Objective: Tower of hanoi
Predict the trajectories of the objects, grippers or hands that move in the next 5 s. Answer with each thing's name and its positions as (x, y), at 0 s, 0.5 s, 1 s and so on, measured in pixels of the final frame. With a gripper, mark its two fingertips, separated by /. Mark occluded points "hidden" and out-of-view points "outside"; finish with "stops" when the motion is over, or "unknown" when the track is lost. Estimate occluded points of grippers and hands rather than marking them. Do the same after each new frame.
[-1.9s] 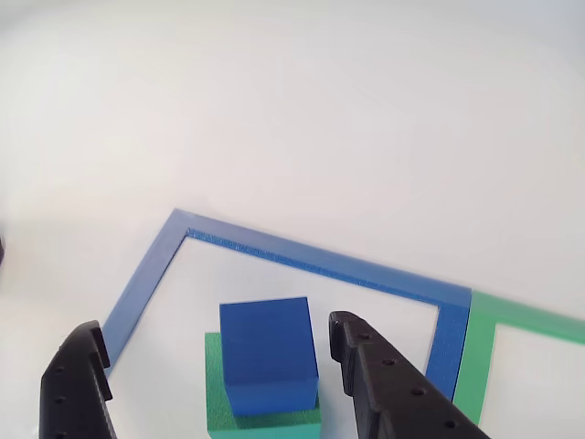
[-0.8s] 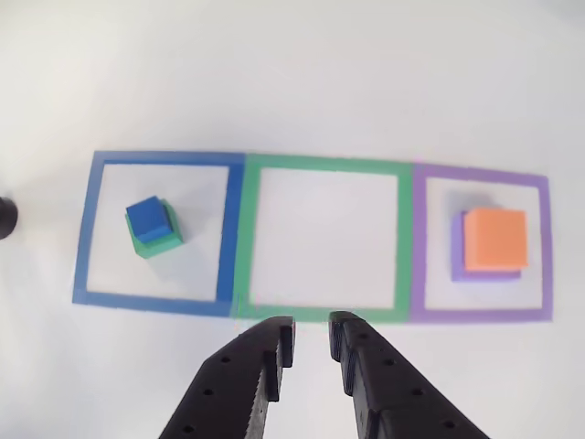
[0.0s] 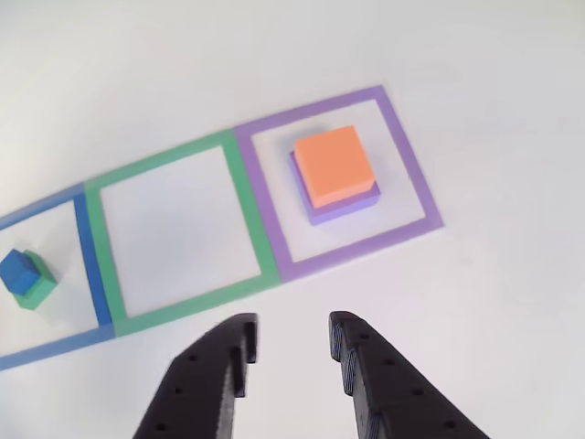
small blue cube: (20, 273) hidden hidden hidden hidden hidden hidden hidden hidden hidden (7, 343)
green cube: (30, 281) hidden hidden hidden hidden hidden hidden hidden hidden hidden (20, 347)
orange block: (334, 166) (239, 225) (196, 252) (182, 266) (195, 306) (202, 353) (223, 373) (243, 359) (249, 355) (254, 351) (254, 351)
black robot gripper: (251, 316)/(338, 314) (91, 323)/(338, 314) (10, 343)/(338, 314) (0, 356)/(338, 314) (0, 356)/(338, 314) (0, 356)/(338, 314) (0, 355)/(338, 314) (16, 348)/(339, 314) (93, 330)/(341, 314) (155, 316)/(343, 314) (155, 316)/(343, 314)

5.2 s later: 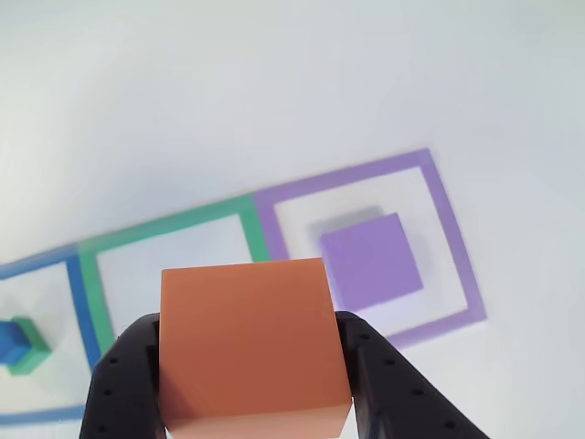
small blue cube: (7, 343) (58, 254) hidden hidden hidden hidden (22, 339) (94, 228) (164, 134) (155, 217) (166, 282)
green cube: (20, 347) (69, 262) hidden hidden hidden hidden (36, 348) (103, 239) (169, 148) (161, 242) (172, 315)
orange block: (254, 351) (254, 351) (254, 351) (254, 351) (251, 348) (233, 377) (253, 349) (306, 244) (365, 170) (430, 284) (492, 371)
black robot gripper: (155, 316)/(343, 314) (155, 316)/(343, 314) (155, 316)/(343, 314) (155, 316)/(343, 314) (144, 316)/(341, 314) (59, 331)/(339, 314) (162, 319)/(338, 314) (240, 316)/(338, 314) (260, 320)/(338, 314) (120, 326)/(338, 314) (65, 328)/(338, 314)

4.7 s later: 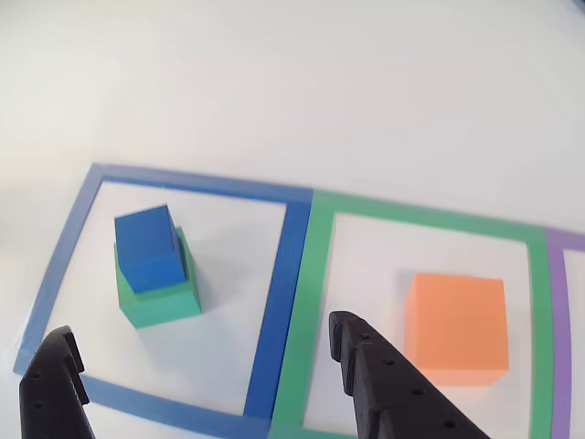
small blue cube: (151, 250) (176, 303) (195, 354) (231, 357) (265, 358) (285, 366) (287, 376) (289, 367) stops
green cube: (158, 279) (181, 338) (199, 392) (230, 398) (260, 400) (278, 408) (281, 423) (287, 426) (213, 425) (135, 412) (67, 391)
orange block: (456, 329) (516, 400) (569, 436) (578, 437) (583, 437) (583, 437) hidden hidden (471, 437) (390, 407) (254, 356)
black robot gripper: (64, 328)/(338, 314) (65, 328)/(338, 314) (65, 328)/(338, 314) (65, 328)/(338, 314) (79, 325)/(338, 314) (137, 318)/(338, 314) (203, 314)/(339, 314) (227, 315)/(341, 314) (231, 315)/(342, 314) stops

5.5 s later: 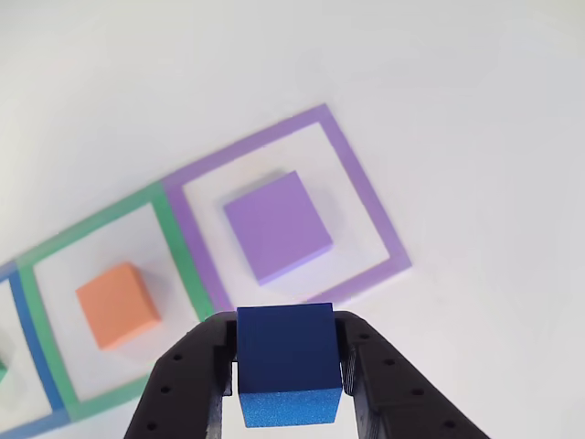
small blue cube: (289, 365) (289, 365) (289, 365) (289, 365) (292, 385) (295, 405) (317, 392) (412, 250) (498, 198) (546, 241) hidden
green cube: (0, 370) hidden hidden hidden hidden hidden hidden (52, 316) (135, 201) (170, 236) (173, 301)
orange block: (119, 305) (39, 424) (9, 437) hidden hidden hidden hidden (226, 295) (325, 207) (399, 268) (469, 351)
black robot gripper: (231, 315)/(342, 314) (231, 315)/(342, 314) (231, 315)/(342, 314) (231, 315)/(342, 314) (199, 315)/(341, 314) (167, 316)/(339, 314) (177, 317)/(338, 314) (286, 318)/(338, 314) (237, 317)/(338, 314) (131, 321)/(338, 314) (54, 335)/(338, 314)

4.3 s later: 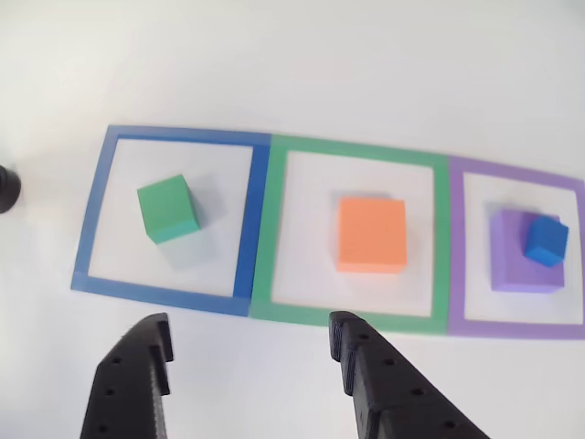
small blue cube: (546, 241) hidden hidden hidden hidden hidden hidden hidden (582, 255) (560, 254) (523, 253)
green cube: (169, 209) (172, 275) (175, 340) (203, 357) (230, 357) (256, 345) (268, 339) stops
orange block: (371, 235) (441, 318) (511, 401) (561, 420) hidden hidden hidden (582, 437) (476, 322) (356, 268) (274, 307)
black robot gripper: (162, 316)/(338, 314) (85, 330)/(338, 314) (8, 344)/(338, 314) (8, 344)/(338, 314) (31, 338)/(339, 314) (70, 329)/(340, 314) (148, 319)/(343, 314) (190, 315)/(346, 314) stops

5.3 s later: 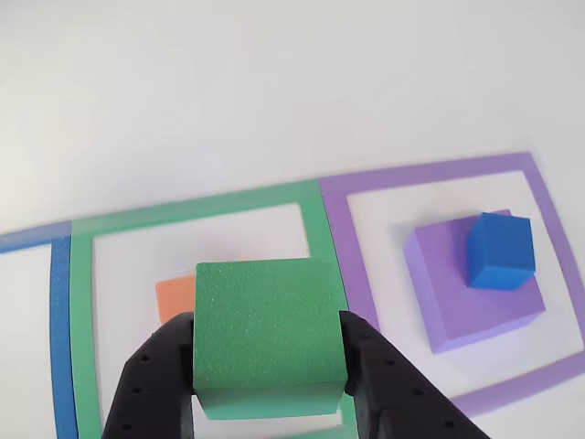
small blue cube: (501, 252) (557, 294) (583, 308) (583, 304) (583, 296) (542, 369) (390, 297) (281, 212) (234, 304) (207, 377) (224, 357)
green cube: (269, 338) (269, 338) (269, 338) (268, 341) (265, 345) (232, 418) (172, 359) (133, 287) (48, 410) hidden hidden
orange block: (224, 331) (250, 375) (266, 384) (264, 382) (261, 378) (231, 426) (177, 362) (140, 291) (58, 410) hidden hidden
black robot gripper: (190, 315)/(346, 314) (190, 315)/(346, 314) (190, 315)/(346, 314) (167, 316)/(344, 314) (128, 318)/(342, 314) (110, 320)/(339, 314) (261, 316)/(338, 314) (288, 318)/(338, 314) (181, 315)/(338, 314) (101, 322)/(338, 314) (101, 321)/(338, 314)

